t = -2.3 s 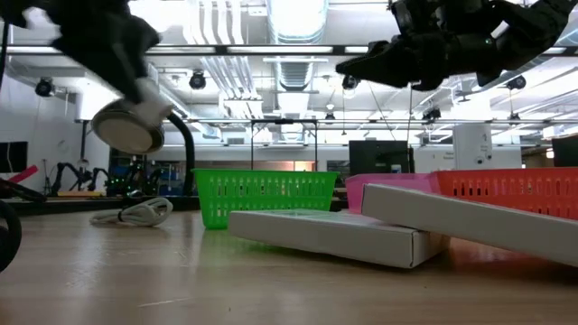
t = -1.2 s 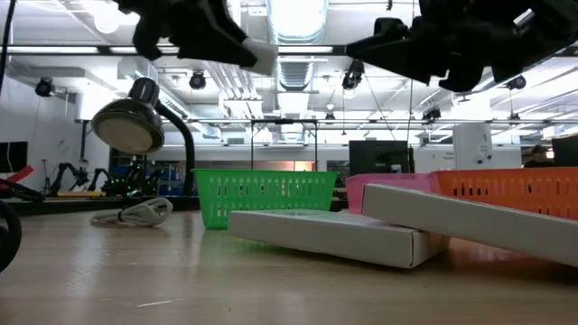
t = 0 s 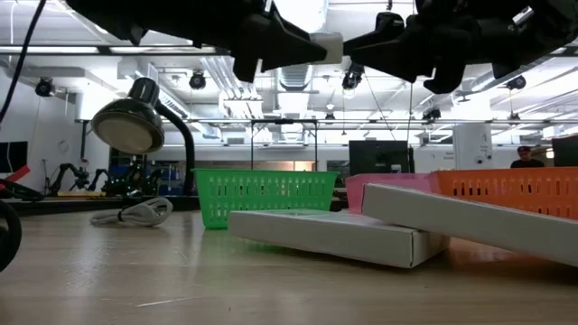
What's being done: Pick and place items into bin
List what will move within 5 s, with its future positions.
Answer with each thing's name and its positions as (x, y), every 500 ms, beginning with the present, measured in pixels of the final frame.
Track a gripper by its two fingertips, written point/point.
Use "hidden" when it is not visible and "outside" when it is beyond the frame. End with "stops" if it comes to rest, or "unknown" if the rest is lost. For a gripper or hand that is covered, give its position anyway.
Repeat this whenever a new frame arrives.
white power adapter: (324, 49) (342, 64) (346, 61) (346, 59) (344, 62) (348, 73) (376, 79) (427, 98) (478, 117) (513, 139) (525, 148)
robot's left gripper: (319, 46)/(323, 53) (334, 61)/(339, 68) (338, 56)/(342, 63) (338, 52)/(343, 58) (334, 49)/(343, 61) (289, 77)/(294, 89) (253, 78)/(252, 90) (236, 80)/(232, 93) (233, 91)/(229, 105) stops
robot's right gripper: (346, 55)/(339, 50) (347, 60)/(339, 54) (348, 61)/(339, 56) (344, 62)/(339, 59) (343, 60)/(339, 57) (343, 75)/(342, 75) (375, 72)/(375, 79) (411, 86)/(412, 94) (476, 108)/(476, 117) (525, 147)/(523, 151) (524, 147)/(522, 151)

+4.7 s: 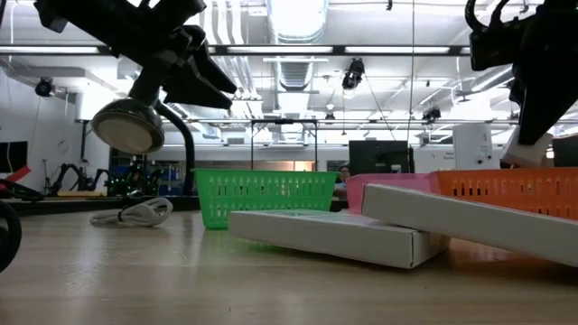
robot's left gripper: (234, 89)/(231, 102) (234, 89)/(231, 102) (234, 90)/(230, 103) (234, 90)/(230, 104) (234, 90)/(230, 103) (235, 88)/(232, 101) (236, 87)/(233, 99) (226, 100)/(221, 108) (167, 154)/(152, 150) (135, 195)/(112, 202) (124, 213)/(97, 224)
robot's right gripper: (525, 147)/(523, 151) (524, 147)/(522, 151) (522, 146)/(520, 151) (425, 105)/(430, 106) (416, 127)/(417, 128) (412, 64)/(402, 74) (391, 33)/(384, 38) (382, 51)/(378, 47) (373, 63)/(372, 58) stops

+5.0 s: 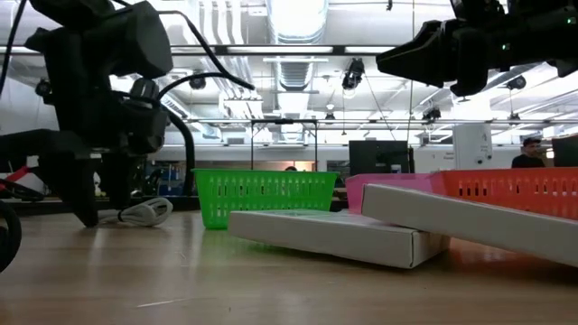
bundled white cable: (135, 213) (135, 213) (144, 181) (153, 148) (211, 95) (282, 36) (329, 57) (347, 63) (350, 57) (353, 59) (356, 63)
robot's left gripper: (124, 213)/(97, 224) (119, 221)/(105, 226) (115, 221)/(113, 221) (121, 167)/(119, 167) (199, 83)/(197, 83) (278, 63)/(278, 63) (320, 82)/(320, 83) (336, 89)/(336, 89) (340, 82)/(340, 83) (347, 85)/(348, 86) (346, 88)/(346, 89)
robot's right gripper: (374, 67)/(373, 62) (374, 67)/(373, 62) (374, 67)/(373, 62) (374, 66)/(373, 62) (374, 66)/(373, 61) (374, 65)/(373, 61) (381, 36)/(372, 33) (373, 45)/(367, 43) (375, 53)/(365, 49) (352, 49)/(346, 47) (342, 54)/(339, 50)

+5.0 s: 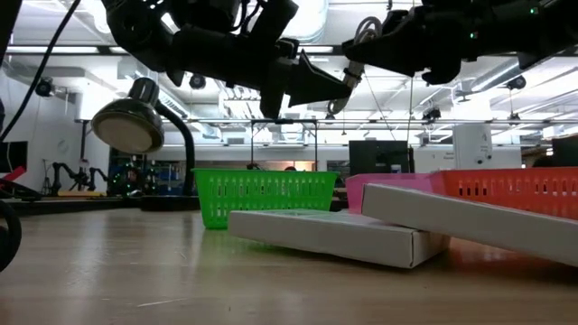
bundled white cable: (356, 63) (357, 65) (363, 81) (367, 103) (370, 125) (372, 147) hidden hidden hidden hidden hidden
robot's left gripper: (346, 88)/(346, 89) (346, 87)/(347, 89) (329, 96)/(331, 99) (314, 105)/(315, 107) (313, 106)/(315, 109) (313, 106)/(315, 108) (313, 106)/(315, 109) (313, 106)/(315, 109) (313, 106)/(315, 109) (311, 112)/(312, 115) (285, 130)/(287, 131)
robot's right gripper: (342, 54)/(339, 50) (342, 59)/(341, 57) (348, 75)/(348, 75) (362, 104)/(363, 104) (356, 131)/(357, 131) (361, 146)/(361, 146) (367, 151)/(368, 151) (367, 150)/(368, 150) (364, 146)/(371, 145) (365, 138)/(373, 137) (364, 137)/(373, 136)

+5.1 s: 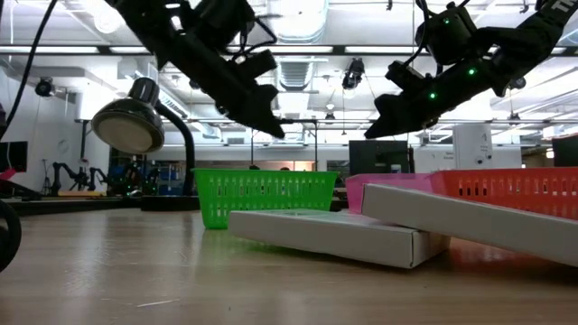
bundled black cable: hidden hidden hidden hidden hidden hidden hidden (253, 150) (264, 118) (272, 88) (276, 77)
robot's left gripper: (277, 134)/(280, 135) (264, 155)/(267, 154) (260, 178)/(271, 178) (256, 200)/(268, 202) (254, 210)/(266, 213) (258, 211)/(262, 213) (257, 210)/(257, 210) (259, 172)/(259, 172) (285, 109)/(285, 109) (277, 63)/(277, 63) (286, 62)/(286, 62)
robot's right gripper: (364, 137)/(373, 136) (365, 137)/(373, 137) (365, 137)/(373, 137) (365, 138)/(373, 137) (365, 138)/(373, 137) (365, 138)/(373, 137) (365, 138)/(373, 137) (364, 138)/(372, 137) (355, 130)/(360, 131) (346, 87)/(343, 90) (335, 91)/(329, 94)

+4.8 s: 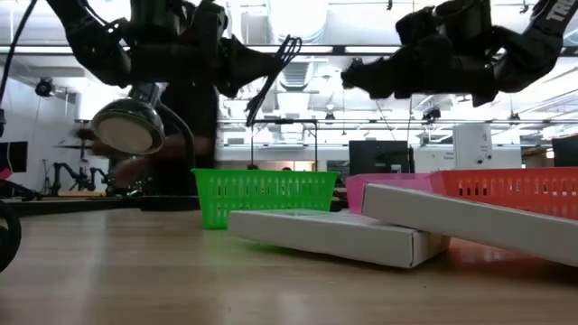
bundled black cable: (273, 79) (282, 74) (291, 70) (297, 71) (301, 74) (312, 82) (328, 93) (377, 103) (395, 125) (397, 147) (401, 158)
robot's left gripper: (282, 63)/(282, 63) (292, 64)/(292, 64) (297, 58)/(297, 58) (311, 57)/(311, 57) (310, 56)/(310, 56) (309, 57)/(309, 57) (308, 58)/(308, 50) (308, 59)/(308, 50) (307, 61)/(308, 52) (307, 66)/(308, 57) (307, 67)/(308, 58)
robot's right gripper: (344, 74)/(338, 78) (311, 90)/(306, 95) (286, 90)/(284, 97) (286, 89)/(284, 97) (286, 92)/(285, 96) (286, 100)/(286, 100) (308, 114)/(308, 114) (369, 125)/(369, 125) (393, 139)/(393, 139) (401, 168)/(401, 168) (413, 174)/(414, 174)

